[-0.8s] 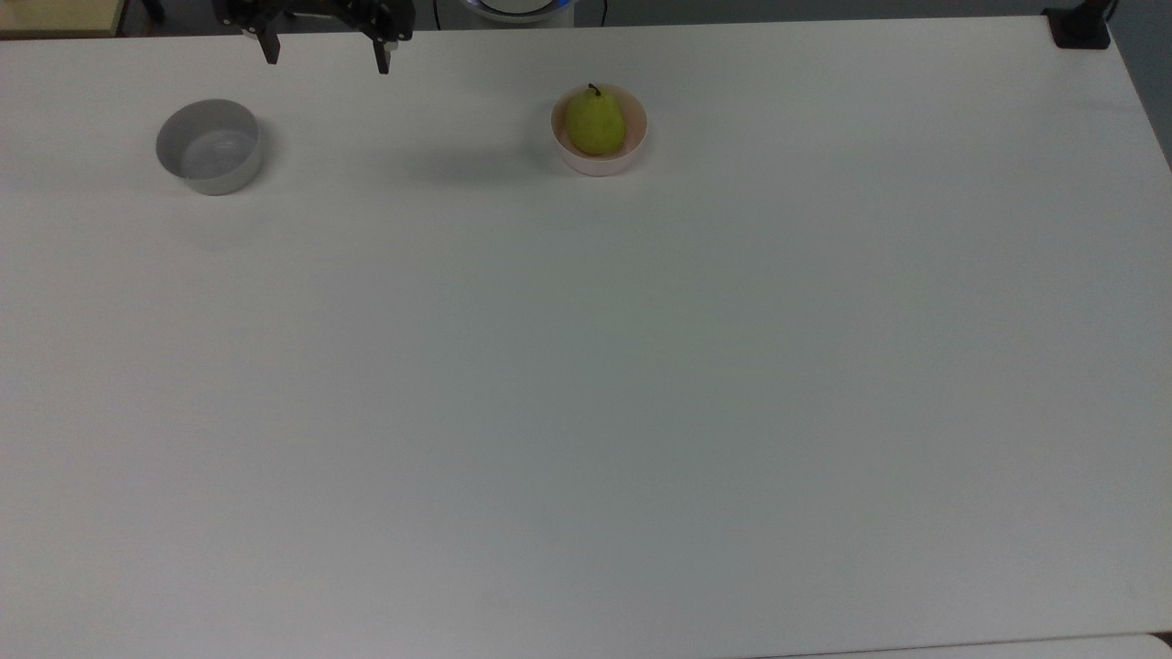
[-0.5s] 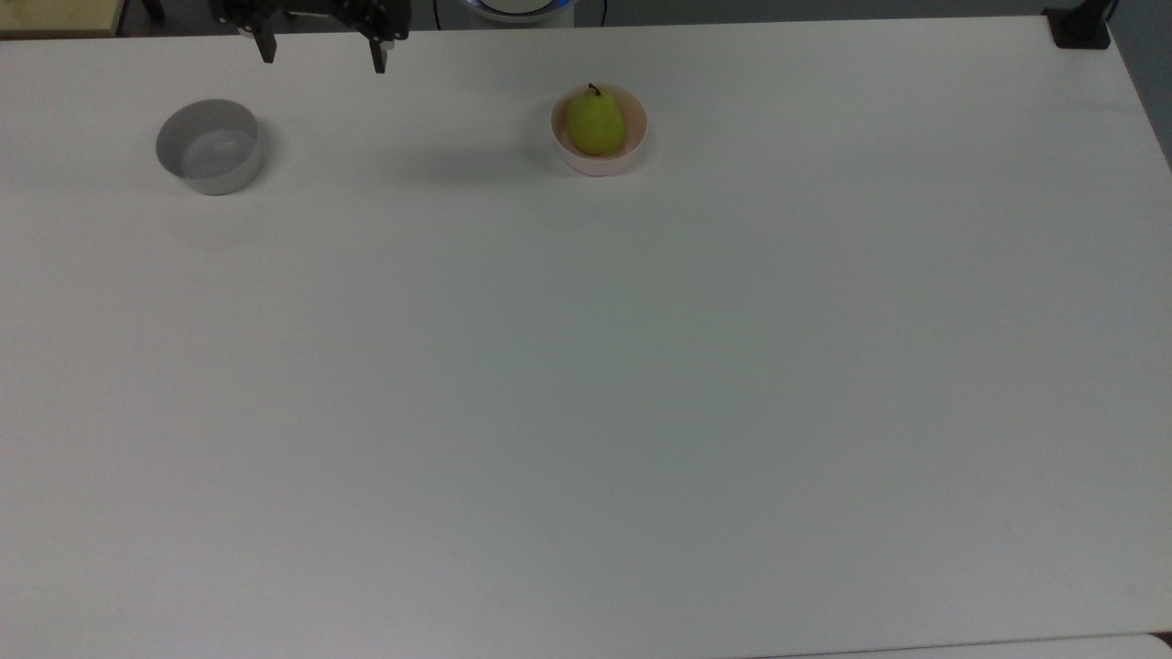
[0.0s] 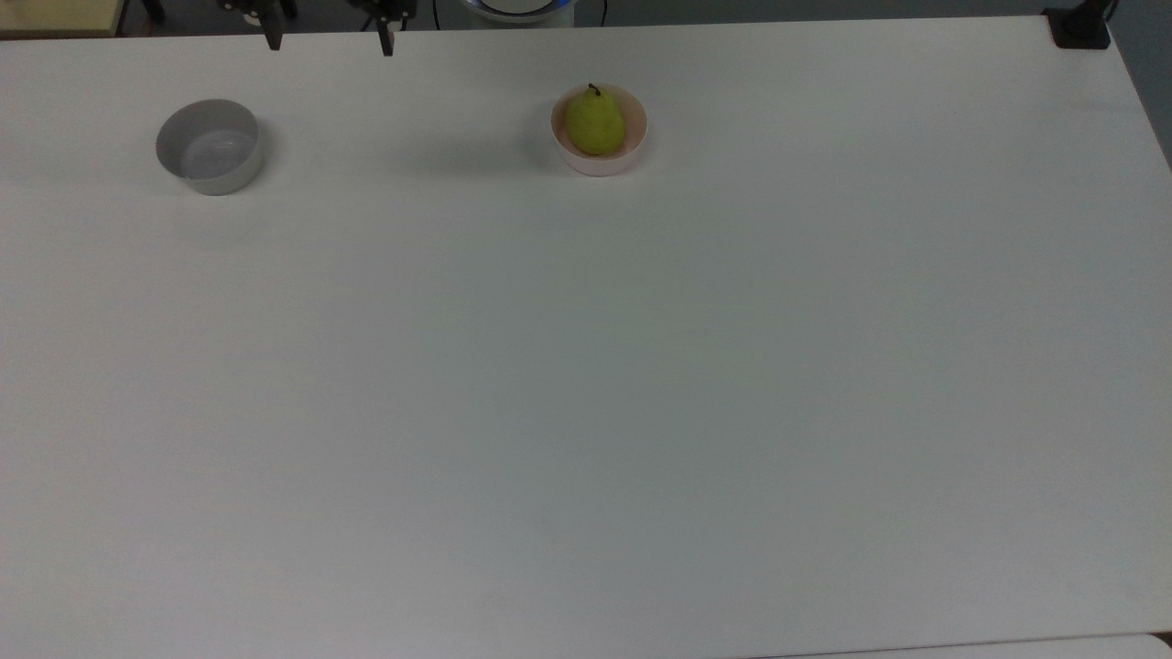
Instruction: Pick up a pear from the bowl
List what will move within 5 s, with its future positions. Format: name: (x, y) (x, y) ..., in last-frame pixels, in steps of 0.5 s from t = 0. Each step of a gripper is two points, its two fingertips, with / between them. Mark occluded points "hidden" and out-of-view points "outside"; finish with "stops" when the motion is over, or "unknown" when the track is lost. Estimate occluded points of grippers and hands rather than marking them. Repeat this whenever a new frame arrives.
green pear: (593, 123) (593, 123) (593, 123) (593, 123) (593, 123) (593, 123) (593, 123) (595, 120) (583, 67) (472, 81) (389, 107)
gripper: (284, 46)/(388, 47) outside outside (527, 57)/(588, 21) (550, 109)/(603, 71) (561, 126)/(609, 88) (571, 134)/(606, 106) (573, 131)/(607, 103) (555, 76)/(596, 48) (428, 58)/(485, 39) (347, 120)/(410, 108)

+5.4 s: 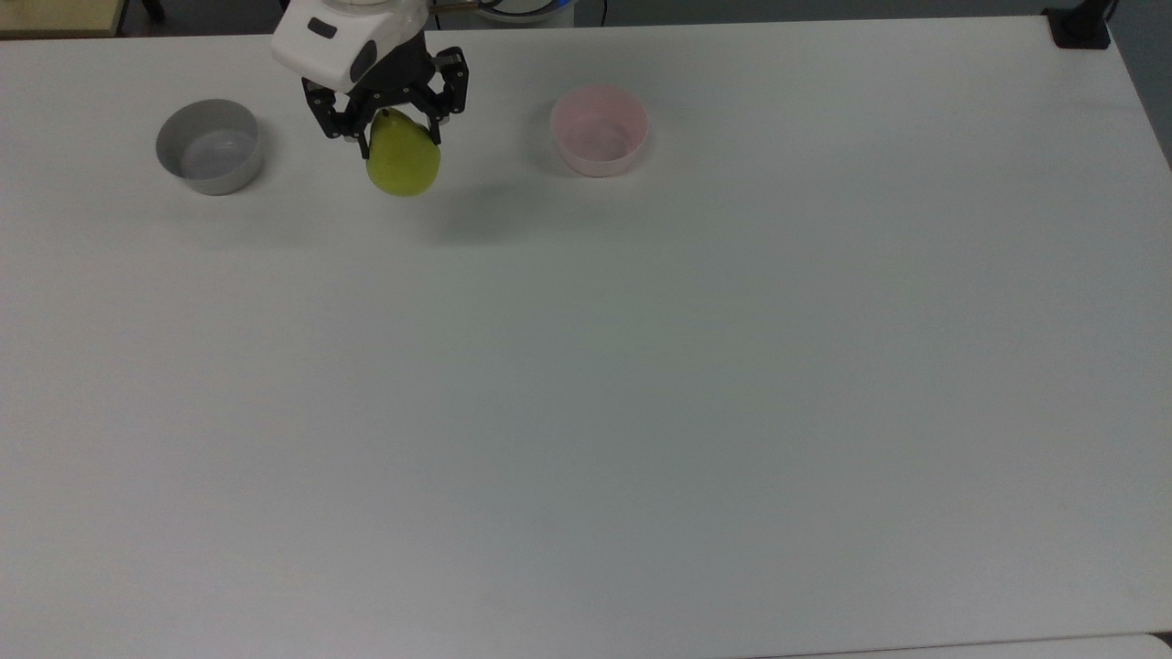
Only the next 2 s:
green pear: (403, 154) (432, 194) (444, 234) stops
gripper: (371, 158)/(433, 143) (403, 198)/(460, 180) (419, 245)/(471, 226) (406, 248)/(480, 223) (369, 165)/(461, 157)

